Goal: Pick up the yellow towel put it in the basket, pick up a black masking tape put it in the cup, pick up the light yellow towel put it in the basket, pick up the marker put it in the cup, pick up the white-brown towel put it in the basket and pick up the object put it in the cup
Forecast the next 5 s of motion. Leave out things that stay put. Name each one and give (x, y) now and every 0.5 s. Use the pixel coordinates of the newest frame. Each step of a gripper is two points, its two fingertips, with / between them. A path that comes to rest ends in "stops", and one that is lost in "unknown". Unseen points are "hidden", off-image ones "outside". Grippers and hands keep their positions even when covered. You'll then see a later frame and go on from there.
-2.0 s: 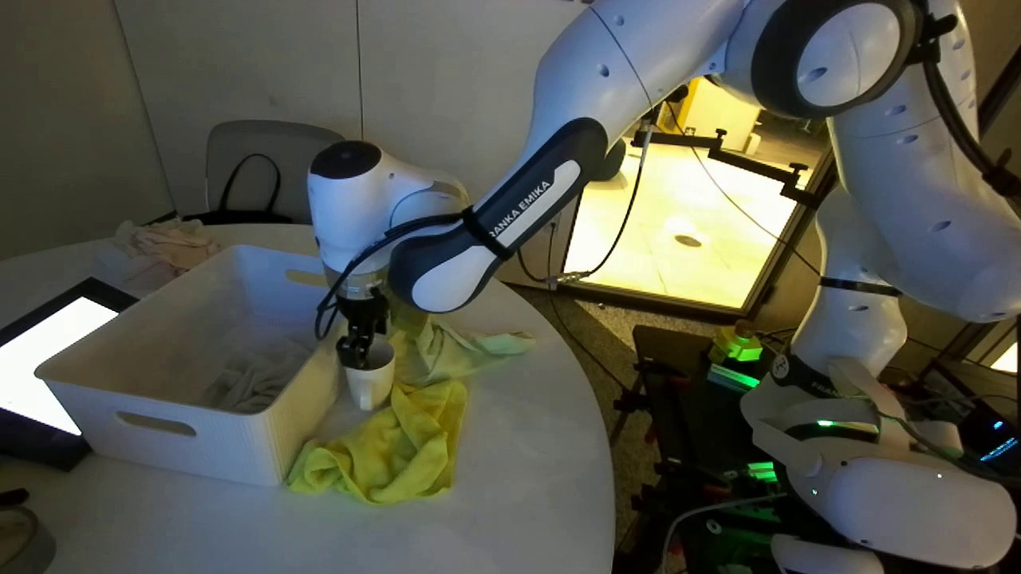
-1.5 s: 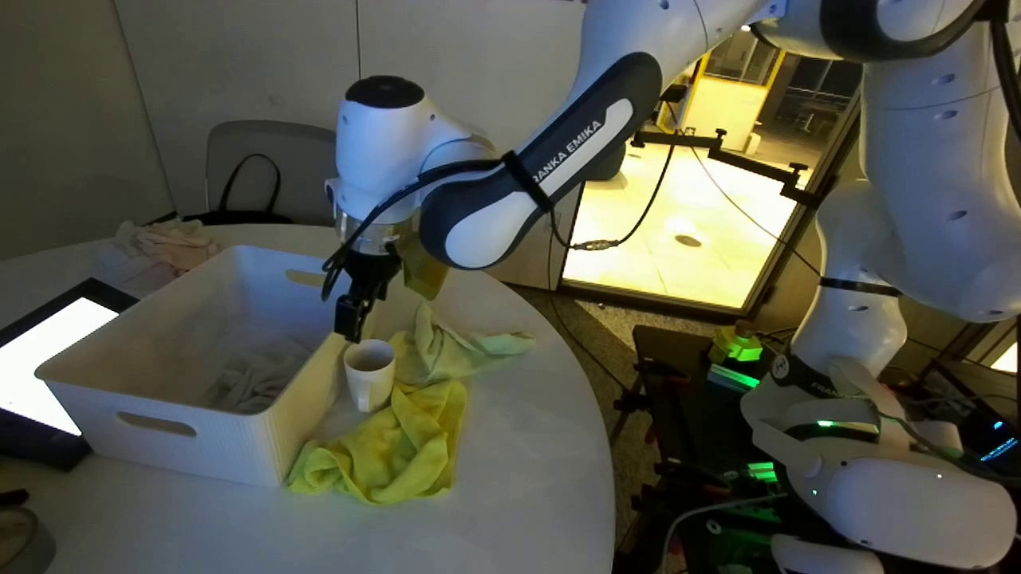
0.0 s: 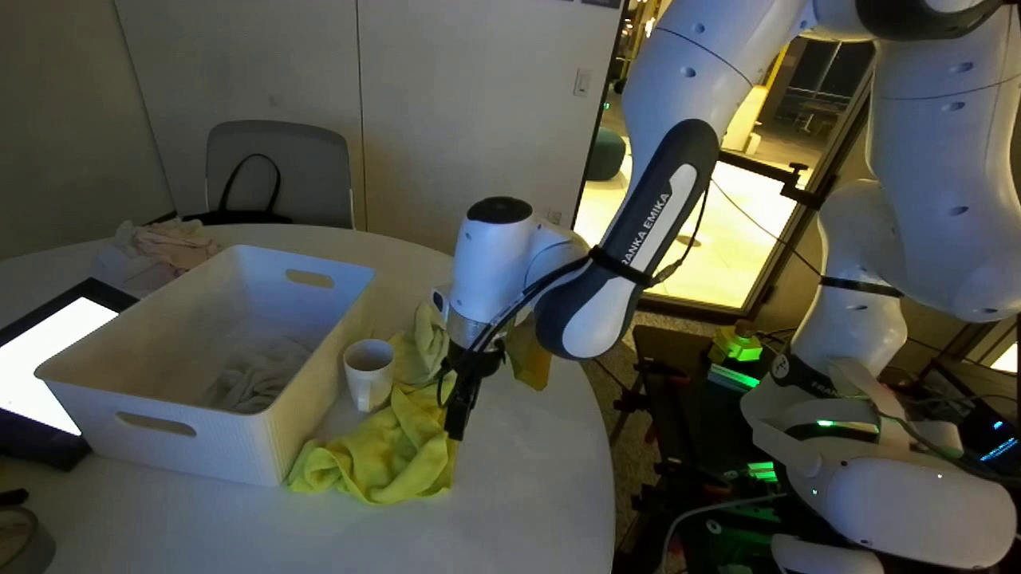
yellow towel: (388, 448) (388, 448) (388, 448) (388, 448) (388, 448) (388, 448) (388, 448) (385, 446) (382, 432) (377, 413) (373, 394)
gripper: (470, 393)/(456, 434) (466, 435)/(459, 487) (452, 437)/(445, 491) (437, 440)/(428, 491) (432, 443)/(423, 492) (430, 449)/(421, 493) (427, 458)/(421, 482) (422, 465)/(422, 469) (391, 417)/(389, 420) (383, 341)/(380, 344) (381, 297)/(378, 300)

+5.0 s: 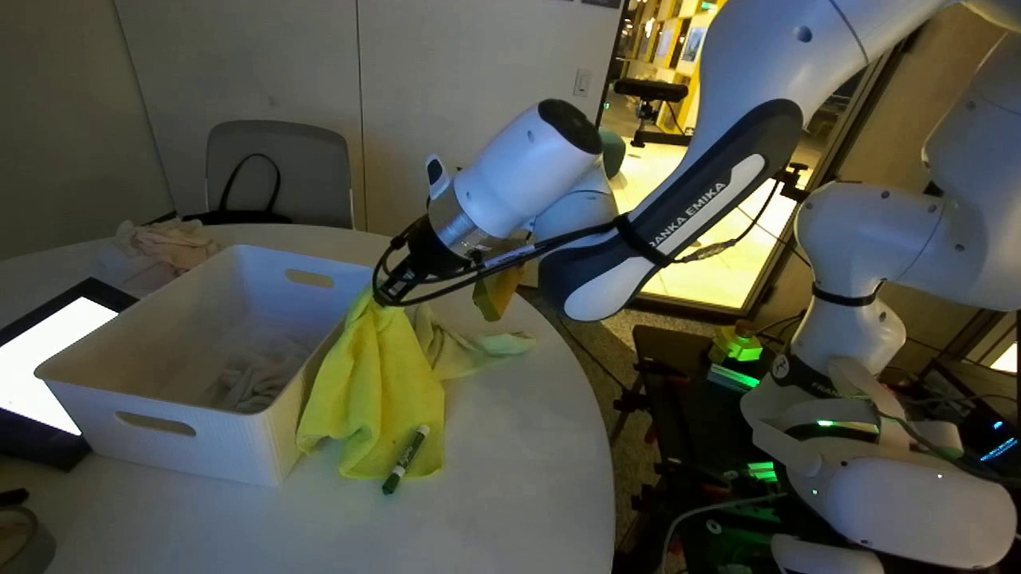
yellow towel: (373, 394) (375, 380) (376, 367) (369, 344) (353, 314) (333, 287) (281, 259) (230, 232) (204, 251) (237, 348) (238, 346)
gripper: (381, 297)/(378, 300) (383, 280)/(380, 283) (386, 265)/(382, 267) (375, 247)/(371, 249) (356, 220)/(352, 221) (323, 178)/(318, 179) (285, 138)/(280, 138) (222, 112)/(215, 110) (205, 118)/(185, 115) (249, 140)/(186, 137) (304, 153)/(237, 155)

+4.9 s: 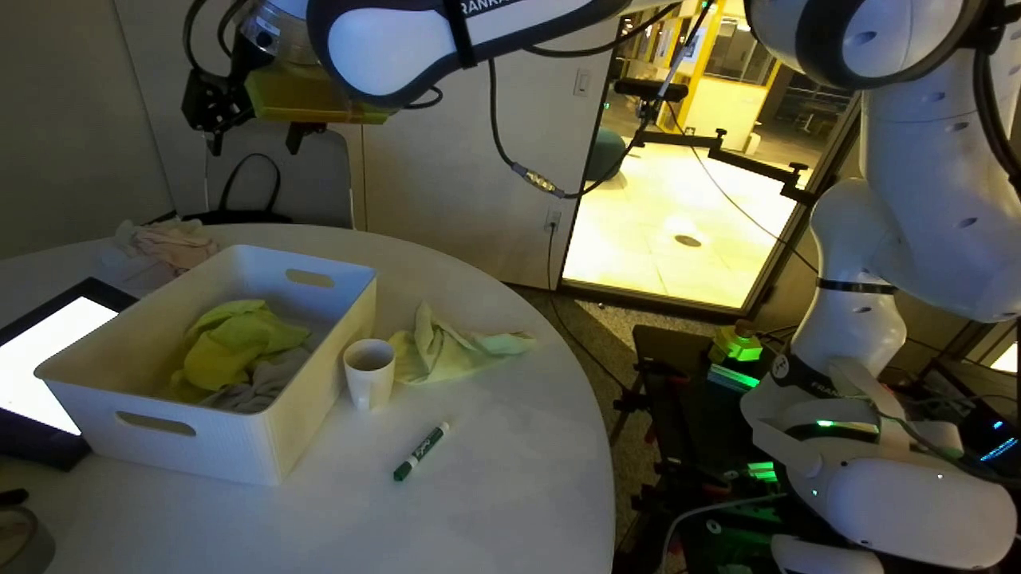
gripper: (288, 147)/(217, 148) (363, 182)/(304, 188) (429, 237)/(380, 252) (460, 275)/(427, 304) (468, 318)/(456, 357) (465, 351)/(475, 393) (447, 368)/(473, 408) (441, 384)/(471, 422) (449, 385)/(466, 422) (459, 401)/(455, 440) (470, 417)/(445, 451)

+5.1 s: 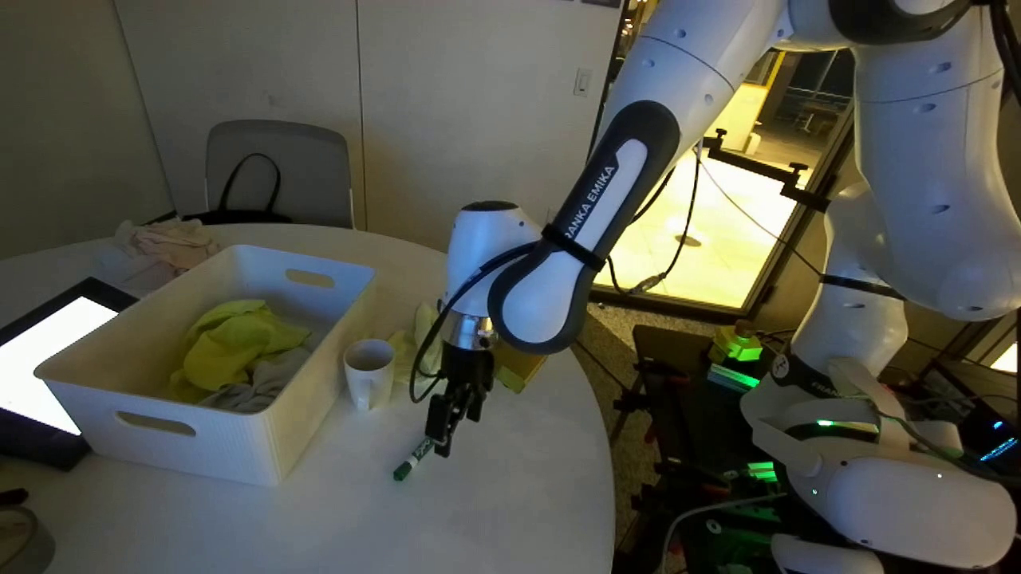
gripper: (471, 420)/(443, 452) (467, 444)/(419, 466) (460, 454)/(403, 460) (458, 457)/(402, 445) (447, 454)/(396, 430) (437, 471)/(383, 447) (446, 468)/(395, 444) (456, 462)/(408, 439) (457, 464)/(410, 442) (456, 472)/(410, 450) (455, 473)/(409, 451)

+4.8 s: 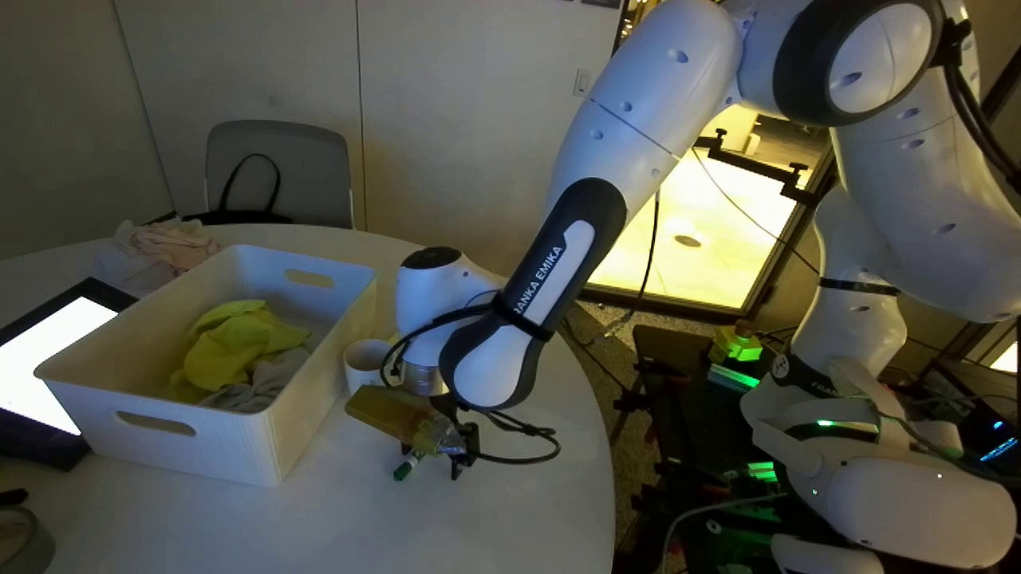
green marker: (421, 451) (421, 451) (422, 452) (423, 453) (425, 441) (430, 413) (424, 384) (409, 356) (397, 338) (390, 339) (385, 349)
gripper: (455, 473)/(409, 451) (442, 470)/(410, 454) (440, 469)/(411, 454) (425, 461)/(415, 457) (428, 456)/(418, 452) (433, 421)/(422, 418) (425, 388)/(414, 385) (405, 359)/(393, 356) (389, 328)/(377, 325) (383, 330)/(371, 326) (381, 336)/(369, 333)

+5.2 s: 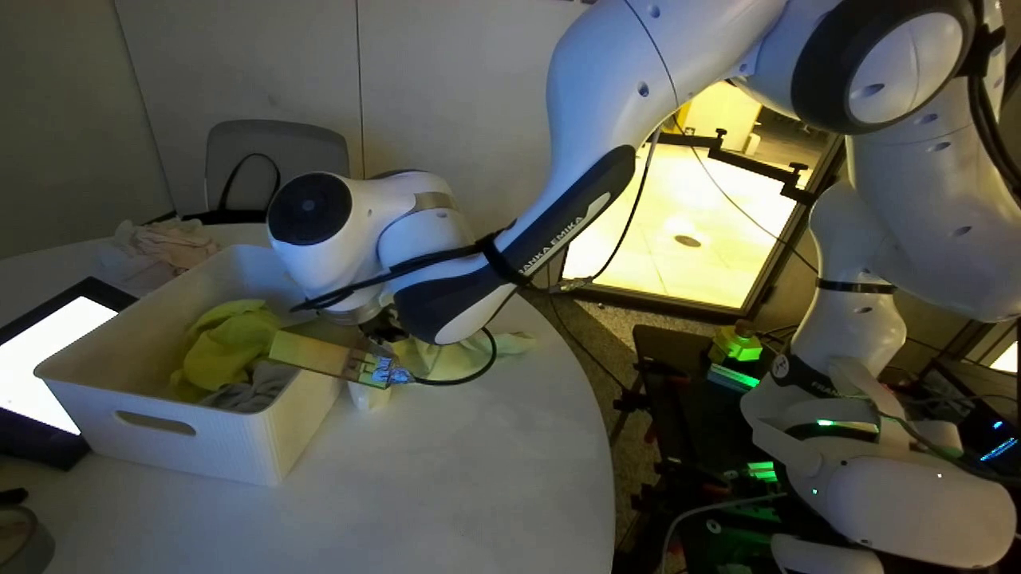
gripper: (380, 337)/(368, 334) (378, 334)/(367, 331) (383, 334)/(372, 331) (377, 344)/(365, 343) (384, 342)/(342, 336) (381, 312)/(323, 297) (398, 293)/(343, 271) (412, 314)/(362, 291) (435, 305)/(390, 286) (452, 285)/(410, 273) (443, 305)/(402, 305)

